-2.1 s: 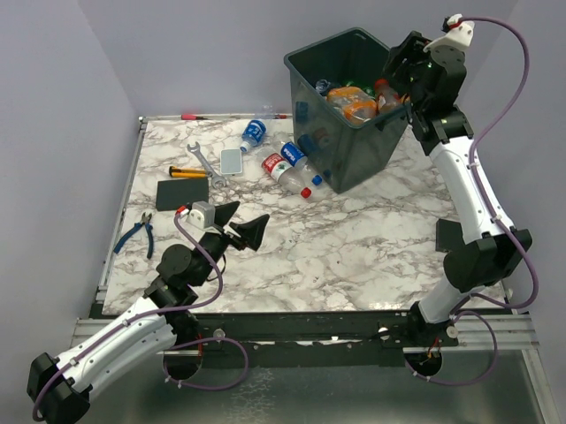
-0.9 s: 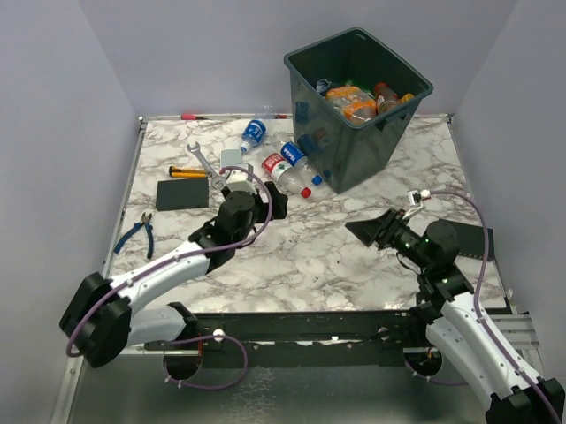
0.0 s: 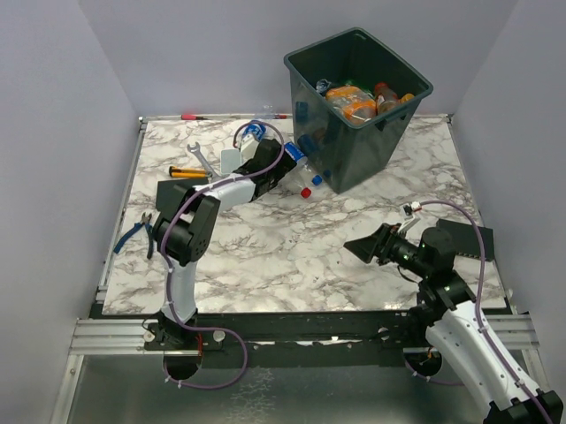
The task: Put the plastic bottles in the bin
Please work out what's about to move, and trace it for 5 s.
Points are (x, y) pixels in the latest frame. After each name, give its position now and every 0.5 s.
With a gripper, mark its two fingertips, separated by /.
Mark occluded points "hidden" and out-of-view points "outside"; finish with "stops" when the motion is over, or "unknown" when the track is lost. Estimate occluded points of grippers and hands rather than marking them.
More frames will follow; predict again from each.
clear bottle with red label and red cap: (283, 172) (278, 171) (267, 189) (265, 220) (249, 219) (244, 217) (241, 216) (263, 209) (299, 223) (295, 231) (291, 233)
robot's left gripper: (270, 177)/(290, 160) (268, 182)/(285, 167) (266, 193)/(275, 184) (272, 231)/(278, 222) (251, 224)/(256, 216) (249, 225)/(254, 217) (248, 224)/(253, 216) (229, 214)/(252, 203) (251, 190)/(276, 224) (269, 200)/(275, 237) (284, 217)/(281, 255)
robot's right gripper: (346, 243)/(357, 243) (349, 244)/(362, 243) (351, 246)/(363, 245) (333, 251)/(342, 248) (284, 256)/(299, 249) (265, 245)/(281, 238) (264, 251)/(269, 249) (286, 242)/(292, 238) (322, 251)/(330, 245) (322, 258)/(329, 251) (322, 256)/(328, 248)

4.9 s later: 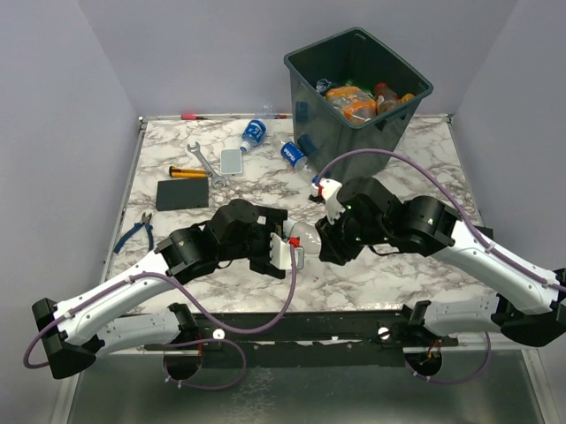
clear bottle with red label and red cap: (290, 232) (295, 237) (295, 235) (297, 239) (297, 240) (298, 240) (313, 209) (347, 128) (380, 48) (347, 60) (330, 73)
robot's left gripper: (284, 216)/(282, 253) (288, 221)/(288, 245) (289, 220)/(292, 243) (303, 248)/(310, 264) (305, 246)/(309, 259) (303, 246)/(308, 259) (285, 223)/(300, 252) (204, 198)/(240, 203) (196, 206)/(231, 207) stops
robot's right gripper: (322, 256)/(328, 248) (325, 260)/(330, 251) (321, 264)/(337, 235) (328, 217)/(346, 197) (287, 205)/(307, 189) (283, 201)/(294, 191) (305, 193)/(312, 188) (413, 86)/(426, 87) (410, 6)/(422, 12) (371, 16)/(381, 19) (330, 44)/(339, 44)

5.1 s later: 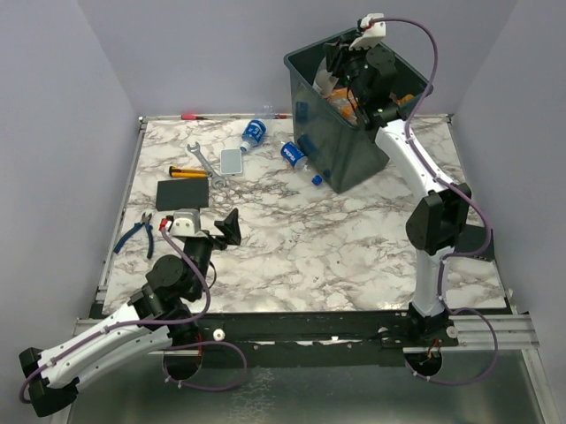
clear bottle with red label and red cap: (328, 75) (337, 82) (354, 67) (359, 75) stops
robot's left gripper: (201, 206)/(236, 208) (205, 206)/(240, 209) (206, 206)/(241, 210) (207, 207)/(242, 210) (207, 207)/(242, 210) (210, 207)/(245, 211) (213, 208)/(248, 213) (239, 189)/(272, 190) (272, 180)/(296, 171) (287, 172)/(308, 158) (286, 179)/(306, 164)
robot's right gripper: (328, 47)/(337, 46) (342, 55)/(352, 56) (377, 30)/(386, 33) (377, 39)/(386, 43) (378, 38)/(401, 45) (392, 40)/(417, 48) (374, 134)/(390, 129) (357, 222)/(371, 224) (352, 240)/(364, 246) (352, 252)/(367, 257) (352, 254)/(368, 259)

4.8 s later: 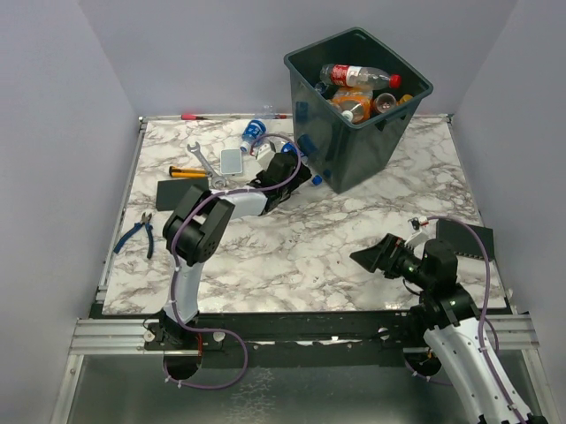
Pepsi bottle with blue cap: (297, 160) (295, 161) (290, 163) (267, 173) (239, 185) (222, 192) (220, 192) (230, 196) (265, 205) (293, 218) (287, 237)
robot's left gripper: (286, 183)/(306, 169) (288, 173)/(307, 159) (291, 173)/(301, 164) (272, 204)/(280, 194) (243, 206)/(247, 197) (236, 212)/(240, 203) (233, 213)/(238, 204) (235, 214)/(240, 205) (213, 181)/(245, 189) (255, 197)/(264, 232) (280, 204)/(279, 237)
robot's right gripper: (352, 254)/(368, 259) (352, 254)/(368, 259) (352, 254)/(368, 260) (347, 245)/(361, 247) (281, 246)/(302, 239) (243, 227)/(265, 218) (240, 237)/(253, 230) (239, 235)/(246, 231) (295, 231)/(303, 226) (327, 257)/(334, 251) (313, 261)/(319, 253)

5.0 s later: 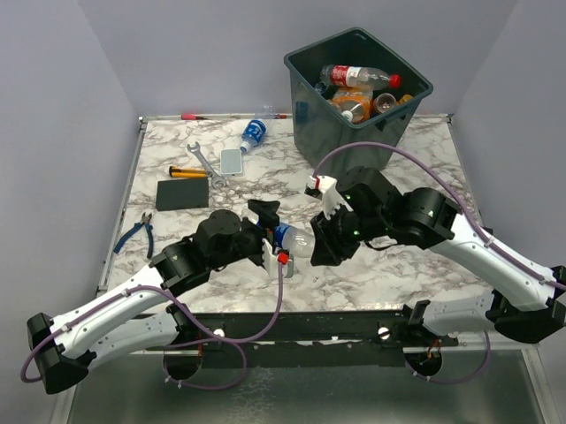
Pepsi bottle with blue cap: (287, 237) (287, 231) (294, 224) (300, 221) (299, 222) (356, 108) (367, 58) (343, 78) (331, 89) stops
robot's left gripper: (280, 204)/(279, 237) (281, 208)/(281, 222) (293, 217)/(298, 232) (312, 232)/(318, 245) (310, 231)/(318, 249) (254, 202)/(280, 224) (228, 205)/(257, 220) (230, 206)/(260, 220) (234, 207)/(264, 220) (238, 205)/(270, 215) (225, 169)/(258, 164)
robot's right gripper: (313, 261)/(319, 253) (313, 256)/(319, 248) (333, 227)/(353, 204) (300, 194)/(323, 177) (294, 184)/(297, 181) (383, 62)/(394, 63) (394, 18)/(404, 22) (360, 45)/(368, 47) (355, 52)/(380, 56) (405, 67)/(433, 81) (410, 141)/(431, 158)

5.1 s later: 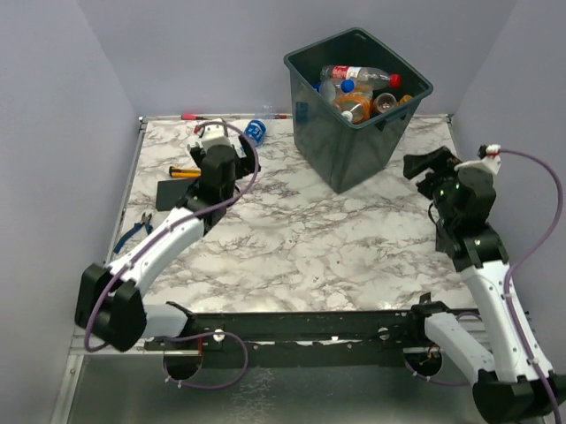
clear bottle with blue label and white cap: (256, 129) (256, 129) (256, 129) hidden hidden (282, 163) (286, 193) (291, 238) (293, 237) (293, 237) (326, 200)
robot's left gripper: (221, 158)/(253, 151) (235, 146)/(261, 148) (233, 142)/(257, 150) (241, 144)/(255, 149) (244, 149)/(251, 151) (237, 128)/(248, 131) (246, 221)/(251, 231) (256, 221)/(257, 230) (259, 217)/(258, 225) (258, 218)/(258, 226) (239, 184)/(259, 217)
robot's right gripper: (406, 156)/(426, 172) (388, 202)/(406, 214) (380, 216)/(398, 226) (381, 220)/(399, 230) (381, 220)/(400, 230) (362, 214)/(378, 215) (360, 162)/(373, 153) (288, 210)/(304, 196) (274, 236)/(290, 215) (273, 244)/(280, 234) (298, 204)/(309, 193)

